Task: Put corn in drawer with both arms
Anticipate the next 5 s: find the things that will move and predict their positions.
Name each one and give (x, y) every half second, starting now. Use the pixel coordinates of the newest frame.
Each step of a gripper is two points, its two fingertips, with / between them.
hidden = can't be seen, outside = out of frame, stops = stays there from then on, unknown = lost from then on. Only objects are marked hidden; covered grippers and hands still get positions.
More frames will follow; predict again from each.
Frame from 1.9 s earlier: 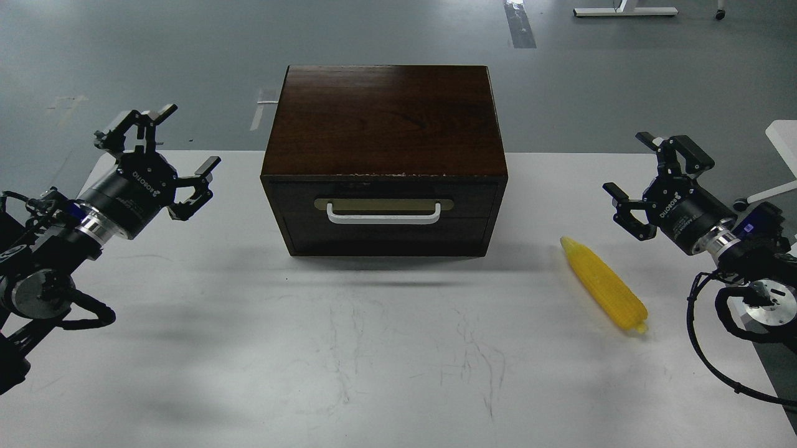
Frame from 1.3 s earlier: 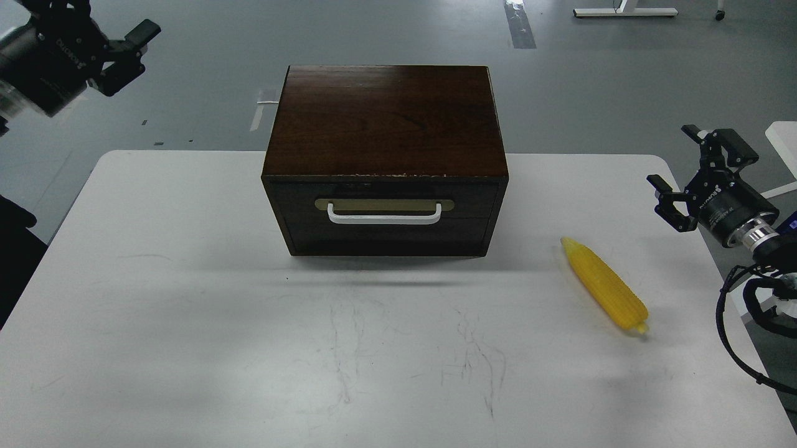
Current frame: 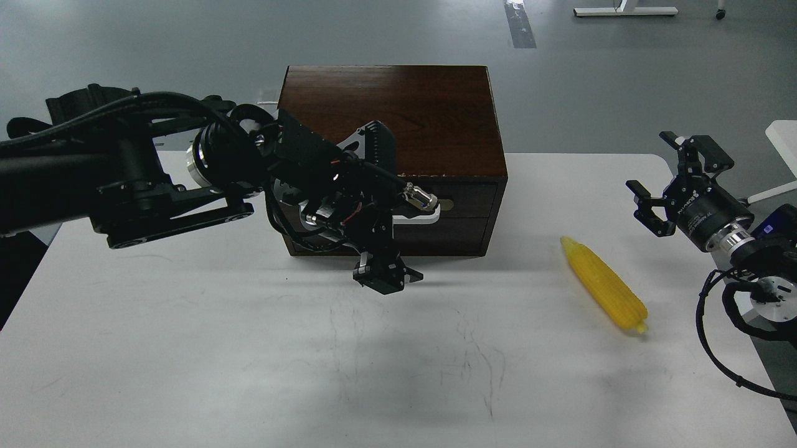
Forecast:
wooden drawer with white handle: (384, 203) (384, 203) (384, 203) (384, 203) (384, 213) (384, 224) (384, 234) stops
robot's left gripper: (415, 271)/(411, 213) (396, 263)/(393, 207) (386, 263)/(382, 208) (383, 270)/(380, 215) (389, 290)/(389, 234) (408, 337)/(417, 276) (405, 353)/(417, 289) (407, 339)/(419, 275) (449, 304)/(446, 232) outside/(335, 57) (157, 42)/(187, 100)
robot's right gripper: (666, 136)/(633, 181) (667, 139)/(634, 184) (665, 140)/(633, 185) (666, 142)/(634, 187) (667, 146)/(635, 190) (667, 147)/(635, 191) (667, 149)/(635, 193) (667, 149)/(635, 193) (668, 154)/(636, 198) (671, 157)/(640, 201) (689, 155)/(658, 200)

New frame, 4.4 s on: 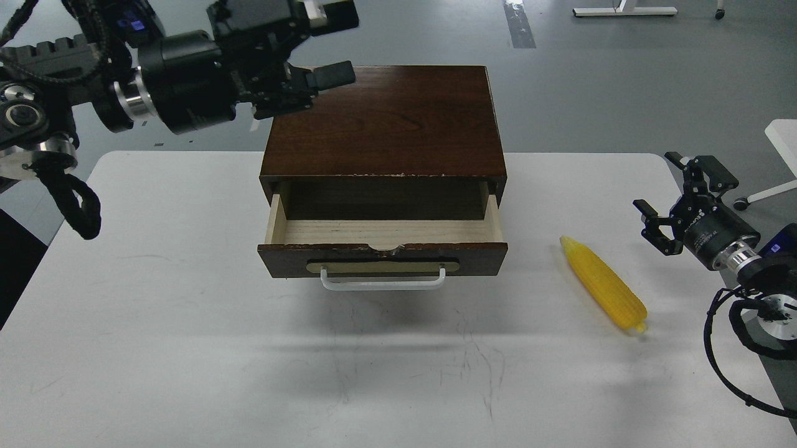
yellow corn cob: (605, 285) (605, 285) (605, 285) (605, 285) (605, 285) (608, 283) (606, 175) (473, 130) (365, 154) (363, 189) (379, 206)
robot's left gripper: (367, 14)/(365, 69) (159, 27)/(190, 87) (178, 91)/(207, 143) (180, 82)/(211, 135) (186, 83)/(217, 136) (187, 84)/(217, 137) (190, 83)/(220, 136) (189, 76)/(220, 129) stops
robot's right gripper: (671, 157)/(640, 201) (685, 158)/(655, 203) (677, 146)/(676, 190) (629, 259)/(666, 262) (602, 284)/(637, 282) (613, 288)/(613, 288) (616, 202)/(616, 202) (497, 82)/(497, 82) (383, 169)/(383, 169) (385, 184)/(385, 183) (403, 213)/(404, 201)

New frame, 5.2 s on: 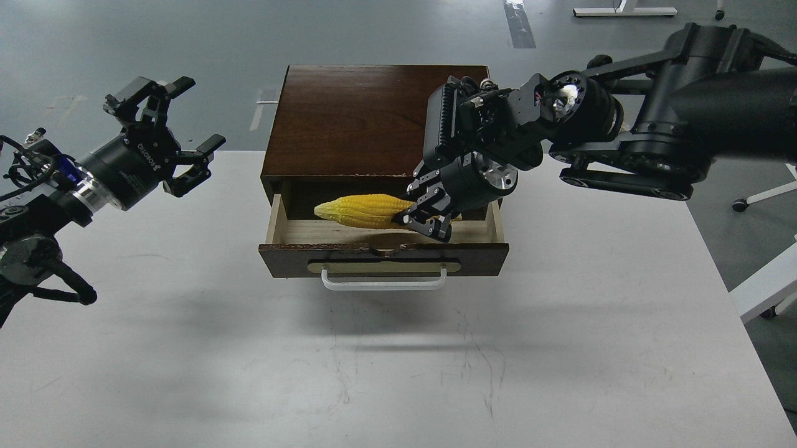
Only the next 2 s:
yellow corn cob: (384, 212) (384, 214) (387, 226) (394, 208) (392, 229)
robot's right gripper: (405, 224)/(407, 202) (403, 230)/(407, 200) (403, 232)/(407, 198) (400, 229)/(405, 194) (362, 99)/(399, 71)

